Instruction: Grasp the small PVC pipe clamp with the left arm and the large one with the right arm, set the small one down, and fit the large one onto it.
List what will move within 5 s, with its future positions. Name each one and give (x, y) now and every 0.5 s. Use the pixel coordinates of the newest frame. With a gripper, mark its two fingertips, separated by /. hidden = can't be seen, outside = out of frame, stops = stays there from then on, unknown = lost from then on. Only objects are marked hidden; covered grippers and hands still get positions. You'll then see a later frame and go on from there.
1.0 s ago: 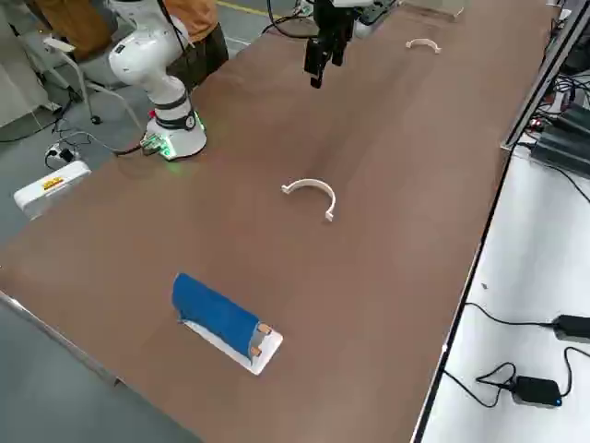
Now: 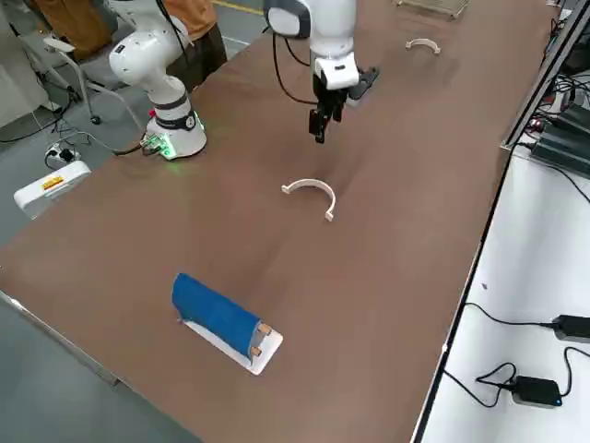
large white pipe clamp: (312, 196) (312, 196) (312, 196) (312, 196) (312, 196) (322, 174) (339, 139) (356, 104) (368, 85) (378, 77) (382, 77)
small white pipe clamp: (423, 45) (423, 45) (424, 44) (427, 41) (430, 37) (418, 49) (396, 71) (373, 94) (366, 104) stops
robot's left gripper: outside (438, 24)/(443, 17) (425, 36)/(430, 29) (422, 42)/(427, 37) (430, 39)/(431, 36) (434, 28)/(436, 26) (401, 59)/(402, 57) (370, 92)/(372, 89) (370, 101)/(372, 97) (384, 88)/(389, 77) (438, 39)/(439, 27)
robot's right gripper: (320, 141)/(336, 121) (318, 173)/(334, 155) (319, 192)/(331, 179) (321, 191)/(328, 184) (323, 189)/(325, 187) (330, 172)/(331, 170) (345, 130)/(346, 128) (364, 96)/(366, 94) (377, 77)/(378, 76) (387, 70)/(388, 68) (394, 66)/(395, 65)

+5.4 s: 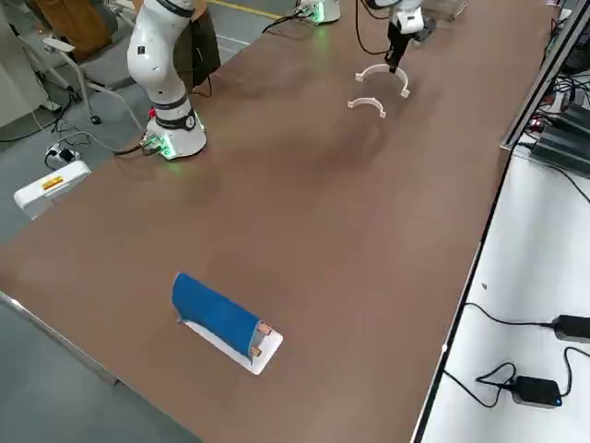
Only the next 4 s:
large white pipe clamp: (384, 78) (379, 86) (374, 93) (372, 96) (369, 100) stops
robot's right gripper: (393, 71)/(394, 70) (385, 85)/(386, 84) (380, 86)/(381, 85) (377, 92)/(378, 90) (375, 93)/(381, 87) (382, 68)/(395, 58) (385, 50)/(406, 36) (331, 68)/(353, 50) (304, 84)/(325, 62)

